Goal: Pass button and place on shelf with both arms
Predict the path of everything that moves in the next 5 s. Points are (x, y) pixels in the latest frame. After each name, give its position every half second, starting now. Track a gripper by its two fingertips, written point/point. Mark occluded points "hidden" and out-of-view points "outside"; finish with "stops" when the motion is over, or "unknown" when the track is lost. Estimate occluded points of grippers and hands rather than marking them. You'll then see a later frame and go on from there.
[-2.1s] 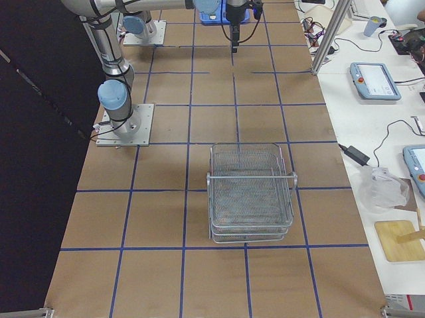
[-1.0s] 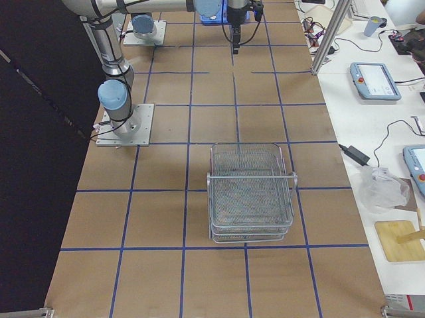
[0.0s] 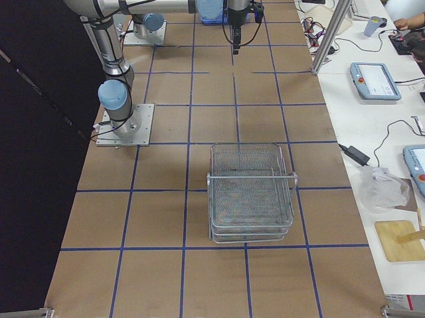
black robot gripper: (236, 54)/(236, 49) (236, 54)/(236, 49) (237, 54)/(237, 49) (238, 55)/(237, 49) (239, 58)/(237, 50) (241, 60)/(237, 51) (241, 55)/(231, 47) (239, 45)/(221, 39) (238, 36)/(214, 33) (237, 32)/(215, 29) (237, 28)/(216, 26)

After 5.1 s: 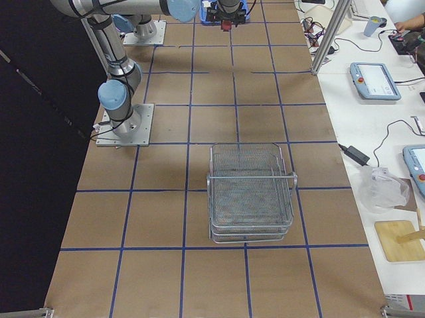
red push button: (226, 26) (225, 25) (224, 25) (224, 24) (223, 24) (222, 24) (225, 36) (236, 80) (246, 125) (252, 152) (250, 156)
black robot gripper: (236, 26)/(216, 25) (235, 28)/(216, 26) (232, 28)/(217, 26) (230, 27)/(218, 26) (229, 26)/(218, 25) (227, 25)/(217, 24) (230, 37)/(220, 36) (241, 82)/(230, 81) (252, 127)/(241, 126) (259, 154)/(244, 151) (261, 157)/(239, 152)

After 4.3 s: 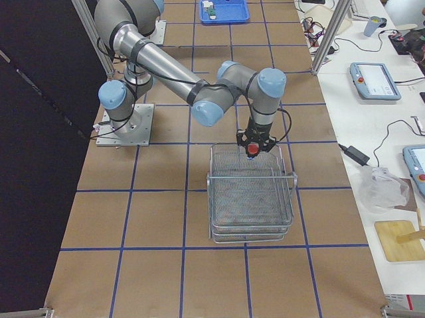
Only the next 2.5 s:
black robot gripper: (258, 153)/(246, 151) (260, 156)/(241, 151) (258, 148)/(237, 142) (249, 112)/(236, 106) (239, 76)/(235, 70) (234, 56)/(234, 50)

